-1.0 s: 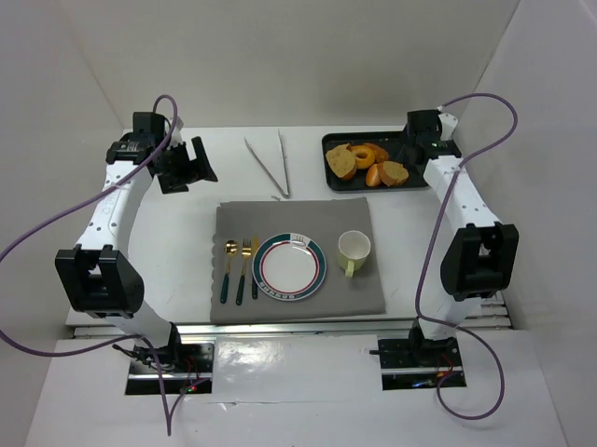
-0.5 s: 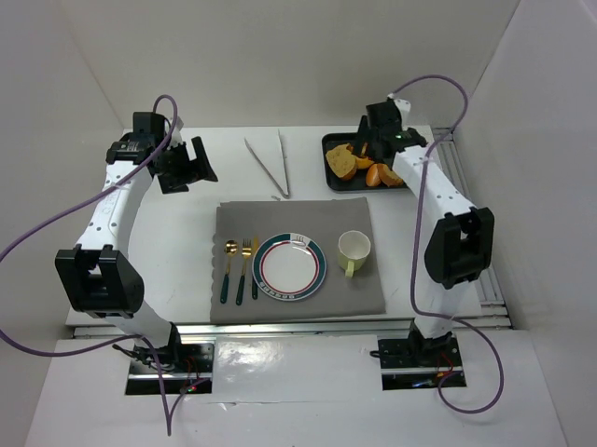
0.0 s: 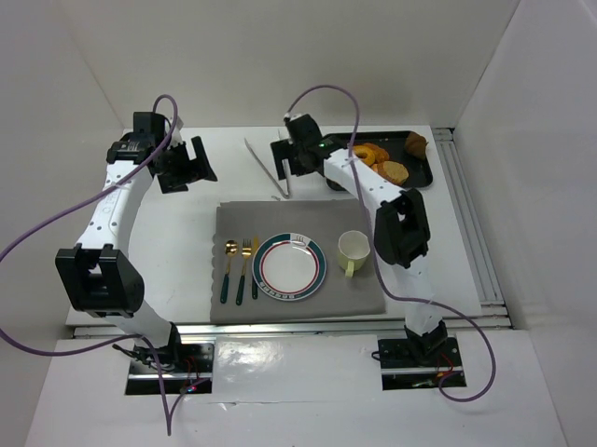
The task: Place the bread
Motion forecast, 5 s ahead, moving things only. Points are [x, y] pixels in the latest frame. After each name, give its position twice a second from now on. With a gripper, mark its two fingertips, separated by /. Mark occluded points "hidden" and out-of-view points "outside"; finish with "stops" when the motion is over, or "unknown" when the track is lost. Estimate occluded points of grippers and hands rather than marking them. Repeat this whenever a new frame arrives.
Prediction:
metal tongs: [271, 166] [272, 166] [273, 166] [278, 157] [315, 143] [409, 146] [414, 153] [416, 150] [413, 157] [412, 156] [413, 148]
dark brown croissant: [416, 144] [416, 144] [416, 144] [416, 144] [416, 144] hidden hidden hidden hidden hidden [405, 130]
robot's right gripper: [282, 174]/[310, 167] [272, 186]/[297, 178] [264, 175]/[289, 168] [273, 167]/[280, 165] [303, 111]/[310, 110] [408, 143]/[419, 147] [402, 156]/[420, 162] [408, 149]/[426, 156] [403, 158]/[420, 163] [405, 158]/[417, 161] [408, 141]/[420, 146]

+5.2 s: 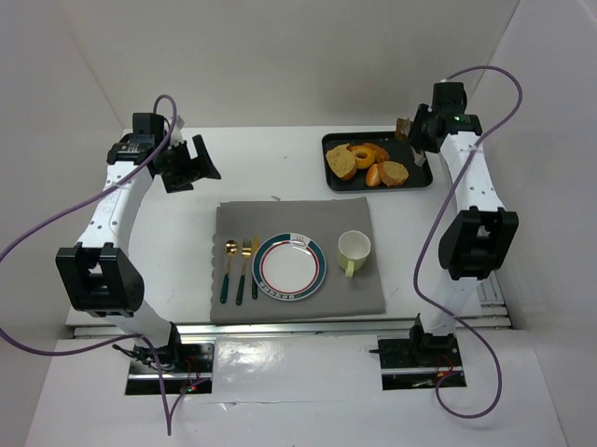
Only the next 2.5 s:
metal tongs: [413, 143] [333, 185] [327, 248] [319, 234] [308, 195] [298, 182]
dark brown croissant: [405, 130] [297, 176] [291, 254] [294, 273] stops
robot's right gripper: [408, 142]/[421, 146] [335, 184]/[347, 181] [323, 252]/[333, 247] [317, 251]/[334, 241] [298, 191]/[316, 186] [290, 182]/[316, 173]

